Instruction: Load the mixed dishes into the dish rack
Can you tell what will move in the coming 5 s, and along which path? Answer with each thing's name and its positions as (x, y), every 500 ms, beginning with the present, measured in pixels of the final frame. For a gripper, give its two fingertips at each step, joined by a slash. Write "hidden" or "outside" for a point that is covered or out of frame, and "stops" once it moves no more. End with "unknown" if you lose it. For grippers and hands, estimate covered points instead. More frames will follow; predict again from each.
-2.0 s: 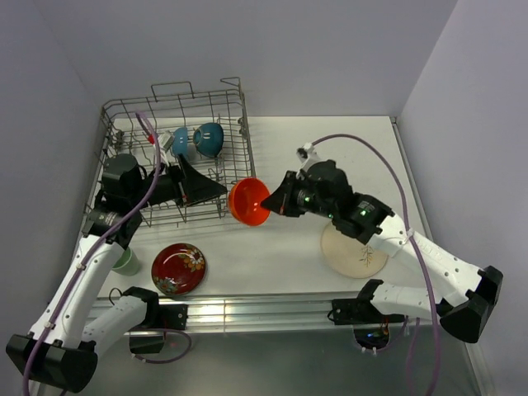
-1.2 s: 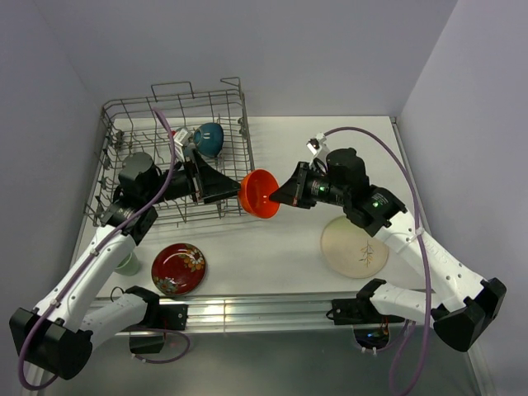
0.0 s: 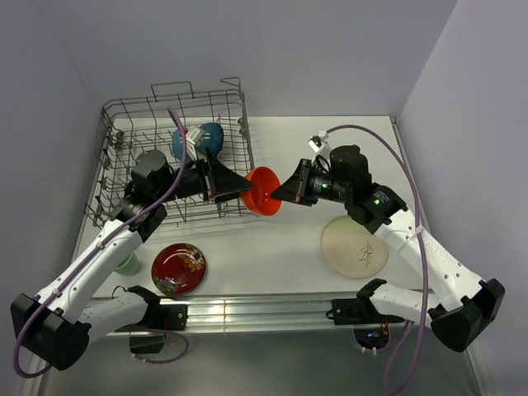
orange bowl: (262, 191) (263, 190) (266, 195) (218, 148) (152, 125) hidden hidden (142, 132) (146, 136) (149, 139) (154, 144)
robot's left gripper: (247, 192)/(252, 185) (249, 190)/(255, 184) (249, 194)/(257, 188) (200, 151)/(215, 143) (134, 131)/(160, 125) (127, 130)/(150, 127) (127, 129)/(149, 125) (132, 130)/(153, 127) (139, 134)/(159, 132) (143, 135)/(163, 134) (134, 136)/(161, 133)
robot's right gripper: (273, 195)/(273, 195) (274, 194)/(274, 194) (265, 189)/(284, 193) (286, 178)/(308, 183) (287, 183)/(309, 186) (288, 190)/(310, 194) (287, 189)/(308, 193) (284, 189)/(304, 193) stops

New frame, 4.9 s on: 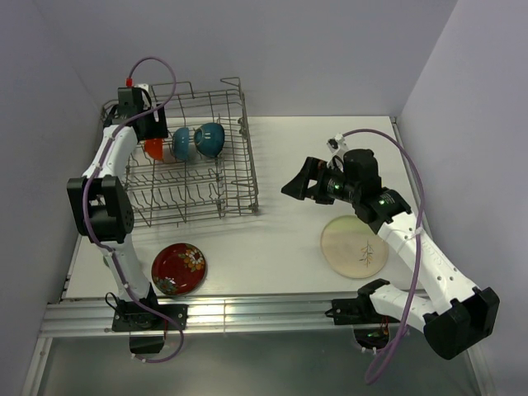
red floral plate: (178, 269) (178, 269) (178, 269) (178, 269) (178, 269) (177, 270) (200, 275) (218, 261) (239, 232) (239, 220) (243, 212)
robot's left gripper: (138, 136)/(163, 134) (115, 127)/(145, 116) (122, 151)/(147, 137) (138, 175)/(160, 161) (139, 178)/(161, 165) (141, 180)/(163, 168) (144, 180)/(166, 168) (171, 189)/(189, 184) (201, 206)/(209, 209) (207, 209)/(216, 211) (219, 212)/(222, 216)
robot's right gripper: (283, 189)/(303, 193) (255, 218)/(276, 215) (228, 272)/(246, 270) (206, 272)/(219, 274) (194, 267)/(204, 270) (199, 267)/(199, 268) (221, 274)/(221, 274) (244, 259)/(244, 259) (265, 232)/(265, 232) (267, 219)/(267, 219) (271, 212)/(271, 212)

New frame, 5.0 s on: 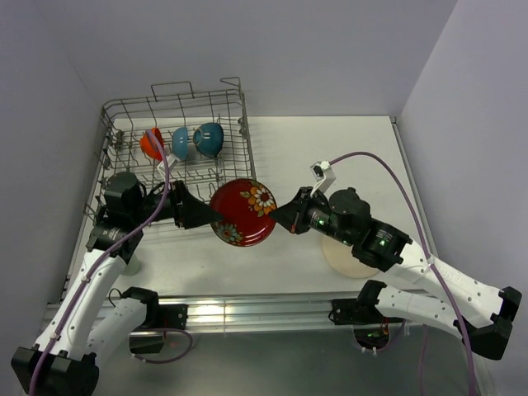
red floral plate: (243, 212) (242, 204) (212, 155) (205, 161) hidden hidden (204, 180) stops
robot's left gripper: (218, 212)/(222, 216) (224, 207)/(224, 207) (180, 156)/(181, 156) (182, 166)/(182, 165) (188, 164)/(188, 164) (188, 167)/(188, 167) (195, 174)/(195, 174) (184, 179)/(210, 178) (137, 187)/(162, 176) (143, 221)/(165, 202) (131, 244)/(147, 220)
robot's right gripper: (271, 212)/(271, 212) (270, 205)/(276, 204) (302, 188)/(324, 192) (314, 193)/(340, 199) (317, 195)/(344, 201) (318, 199)/(345, 205) (318, 204)/(344, 210) (310, 216)/(336, 223) (306, 218)/(333, 223) stops

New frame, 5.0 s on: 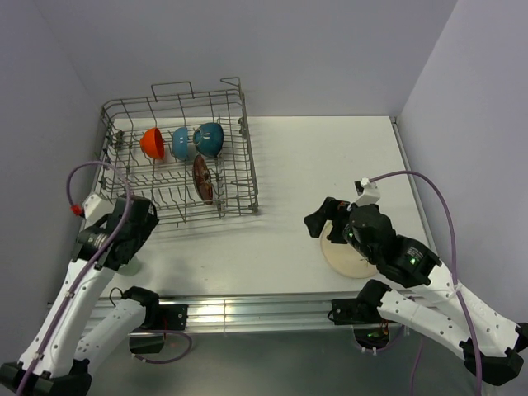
pale green cup: (122, 259) (122, 259) (122, 259) (122, 259) (122, 259) (128, 254) (122, 239) (138, 171) (221, 170) (260, 178) (266, 181)
robot's left gripper: (132, 243)/(149, 221) (133, 270)/(141, 245) (128, 271)/(132, 246) (125, 272)/(126, 253) (120, 277)/(121, 255) (124, 266)/(124, 266) (118, 254)/(118, 253) (130, 184)/(130, 184) (221, 166)/(221, 166) (245, 179)/(245, 179) (252, 183)/(252, 183)
robot's right gripper: (306, 218)/(332, 221) (308, 219)/(334, 221) (309, 218)/(336, 220) (309, 220)/(336, 221) (309, 221)/(335, 220) (310, 215)/(336, 215) (301, 210)/(327, 210) (278, 210)/(298, 207) (265, 196)/(271, 194) (268, 191)/(270, 188) (274, 185)/(273, 182)

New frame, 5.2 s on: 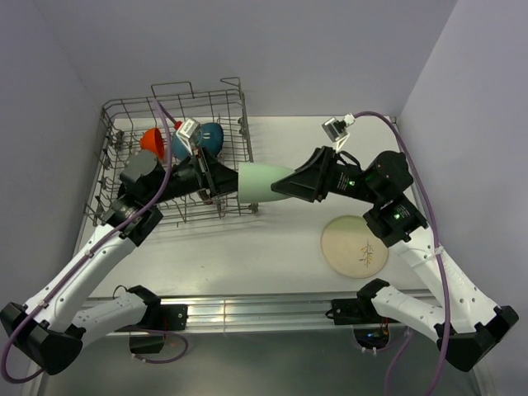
pale green cup: (266, 181) (239, 153) (197, 152) (176, 176) hidden hidden hidden hidden hidden hidden hidden
robot's left gripper: (251, 181)/(252, 180) (141, 182)/(163, 156) (95, 187)/(122, 160) (88, 193)/(115, 165) (68, 206)/(89, 175) (75, 203)/(97, 173) (81, 200)/(103, 172) (87, 199)/(110, 172) (88, 199)/(111, 173) stops
robot's right gripper: (273, 185)/(273, 182) (240, 157)/(254, 155) (195, 157)/(218, 150) (171, 189)/(191, 174) (166, 200)/(183, 182) (169, 198)/(182, 179) (170, 198)/(184, 180) (172, 198)/(184, 179) (173, 197)/(185, 177) (174, 197)/(185, 177) (176, 199)/(186, 179)

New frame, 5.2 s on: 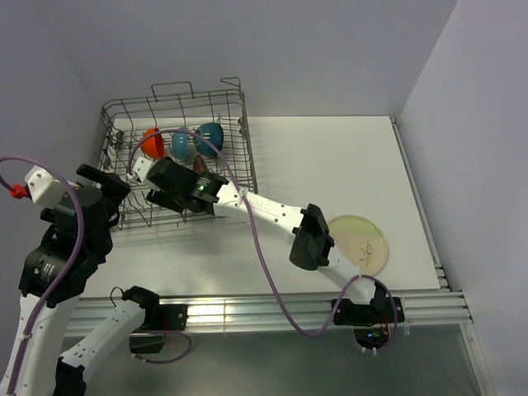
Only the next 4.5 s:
cream and green plate with sprig: (354, 246) (354, 246) (354, 246) (354, 246) (354, 246) (354, 246) (354, 246) (356, 247) (348, 246) (322, 238)
robot's left gripper: (91, 200)/(114, 174) (91, 200)/(114, 174) (100, 196)/(123, 173) (194, 174)/(216, 168) (283, 212)/(306, 217) (306, 249)/(321, 252) (317, 254)/(333, 256) (315, 249)/(325, 250) (319, 242)/(319, 242) (282, 230)/(282, 230)
robot's right gripper: (175, 199)/(185, 178) (174, 197)/(187, 171) (174, 193)/(190, 167) (316, 117)/(349, 124) (367, 176)/(392, 193) (402, 180)/(422, 202) (411, 186)/(430, 206) (410, 187)/(430, 207) (397, 188)/(417, 207) (340, 204)/(359, 218)

